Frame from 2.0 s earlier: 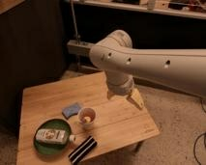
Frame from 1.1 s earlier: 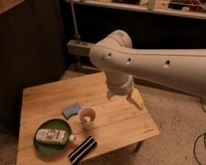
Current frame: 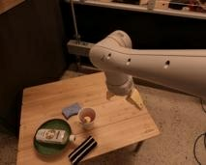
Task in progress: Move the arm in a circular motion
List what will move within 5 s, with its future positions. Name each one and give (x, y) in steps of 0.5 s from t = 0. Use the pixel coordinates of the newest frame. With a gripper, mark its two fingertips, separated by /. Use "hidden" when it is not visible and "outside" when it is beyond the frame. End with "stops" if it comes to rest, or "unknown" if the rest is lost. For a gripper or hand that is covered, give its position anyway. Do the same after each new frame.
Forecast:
robot's right gripper: (137, 107)/(109, 99) (117, 108)/(89, 102) (96, 98)/(70, 95) (103, 87)/(82, 83) (126, 89)/(106, 83) (148, 98)/(127, 89) (167, 116)/(139, 106) (157, 126)/(125, 119) (122, 122)/(90, 120) (95, 112)/(64, 113) (85, 91)/(60, 91)

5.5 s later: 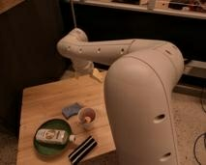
robot's right gripper: (97, 82)/(76, 79) (120, 85)/(100, 79) (141, 93)/(120, 84) (156, 111)/(130, 102) (141, 125)/(110, 120) (106, 124)/(74, 124) (83, 112)/(53, 113) (81, 94)/(57, 93) (95, 88)/(75, 86) (119, 92)/(99, 87) (141, 99)/(120, 92)

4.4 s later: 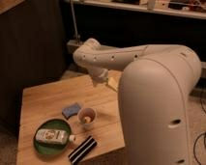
robot's right gripper: (115, 91)/(95, 87) (136, 97)/(116, 91) (160, 110)/(136, 100) (163, 123)/(134, 113) (135, 124)/(105, 119) (104, 117)/(74, 115) (83, 105)/(55, 103) (82, 90)/(60, 88) (97, 85)/(79, 80) (120, 90)/(103, 82) (141, 98)/(123, 87)

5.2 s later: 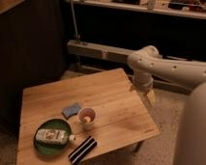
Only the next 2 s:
robot's right gripper: (149, 104)/(130, 91) (155, 116)/(132, 103) (130, 123)/(104, 114) (101, 117)/(73, 112) (82, 103)/(55, 100)

